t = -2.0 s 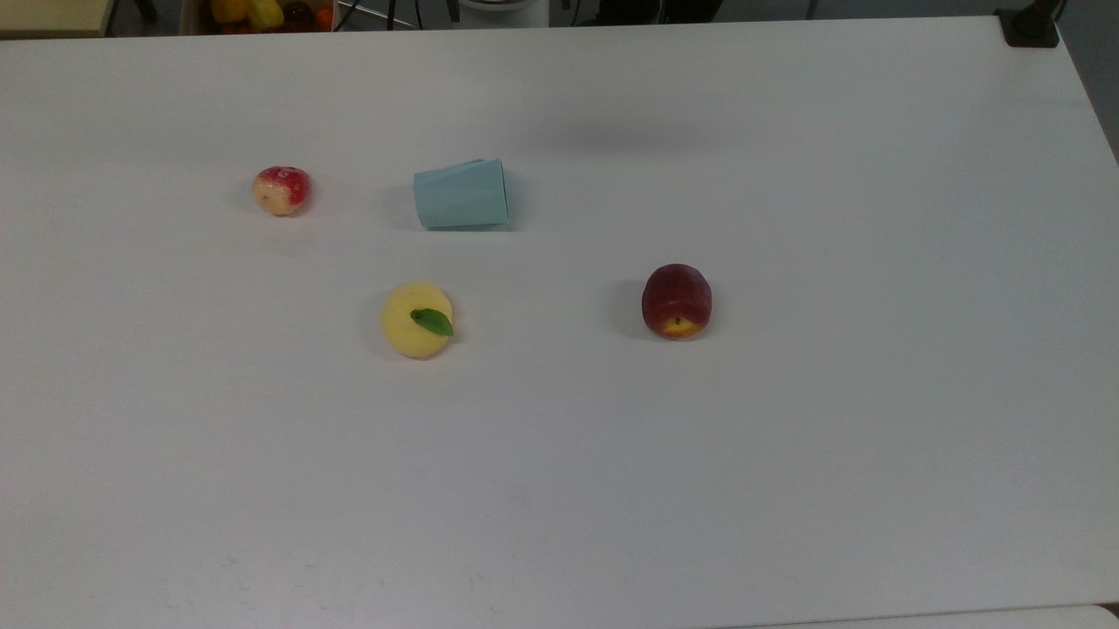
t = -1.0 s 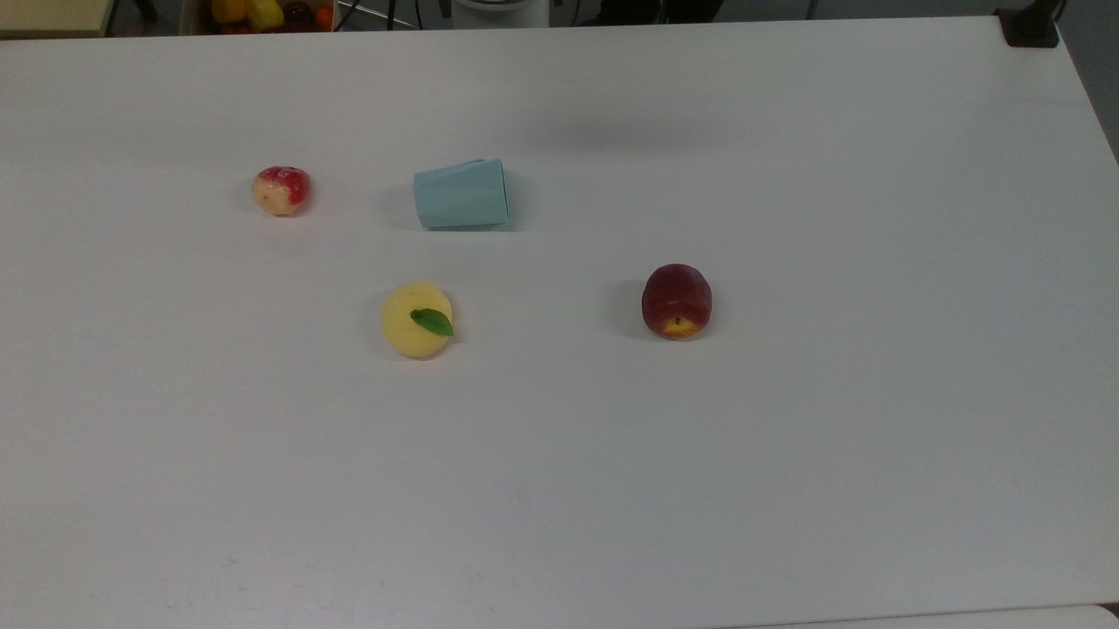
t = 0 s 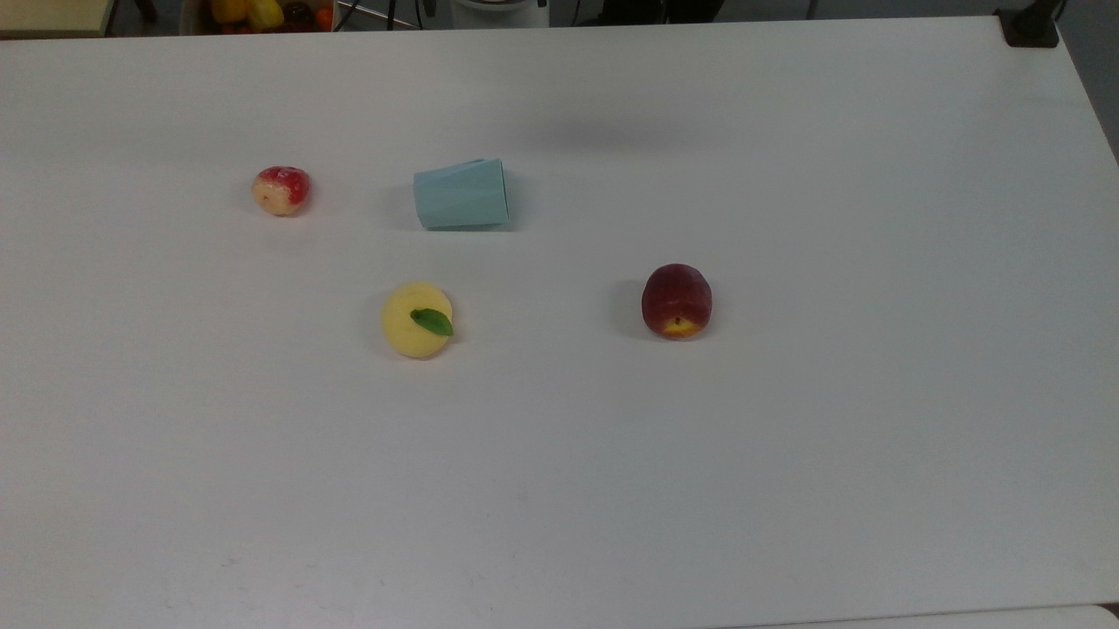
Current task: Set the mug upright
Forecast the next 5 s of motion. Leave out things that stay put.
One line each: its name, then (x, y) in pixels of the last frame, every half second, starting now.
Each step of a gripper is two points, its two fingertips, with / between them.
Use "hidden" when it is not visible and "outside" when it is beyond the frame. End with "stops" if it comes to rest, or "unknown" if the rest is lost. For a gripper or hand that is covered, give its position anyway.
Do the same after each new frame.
gripper: (434, 12)/outside (431, 12)/(532, 0) (436, 12)/outside (436, 20)/(536, 5) (440, 28)/(539, 10) (440, 38)/(535, 25) (468, 57)/(555, 47) (489, 95)/(567, 99) (493, 114)/(562, 126) (476, 161)/(538, 179) (432, 178)/(485, 196)

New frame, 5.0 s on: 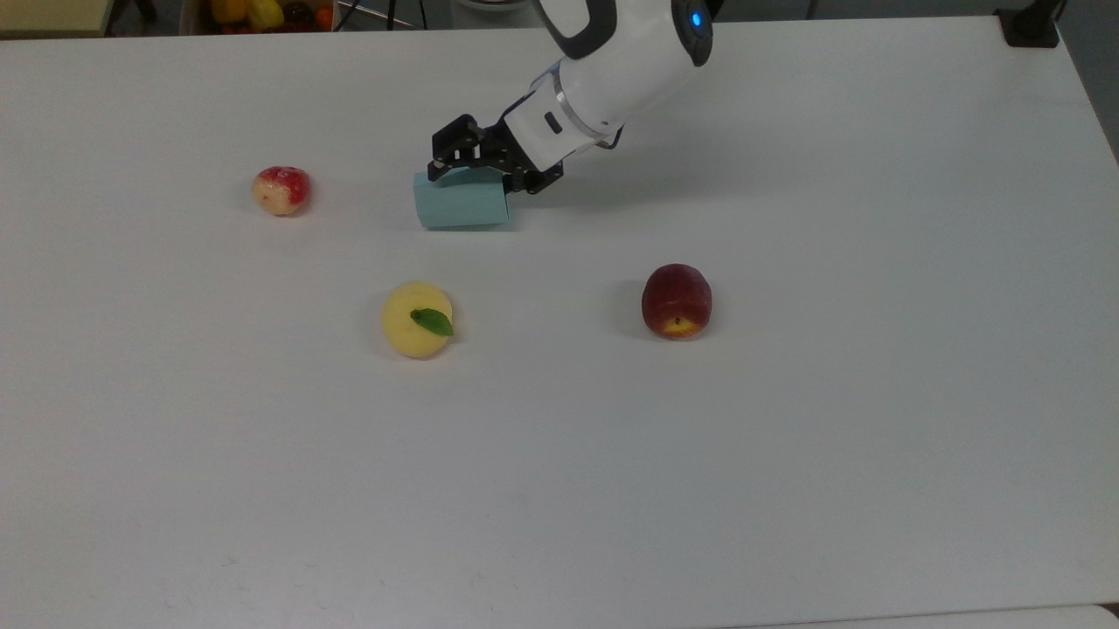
light blue hexagonal mug: (462, 194) (453, 195) (471, 182) (512, 154) (512, 116) (478, 163) (484, 222) (504, 231) (506, 234) stops
gripper: (433, 178)/(488, 196) (428, 182)/(449, 190) (438, 180)/(444, 183) (476, 157)/(484, 158) (476, 137)/(484, 137) (447, 187)/(455, 186) (455, 247)/(463, 245) (480, 254)/(487, 252) (464, 259)/(522, 243) (454, 215)/(536, 192) (442, 30)/(540, 14)

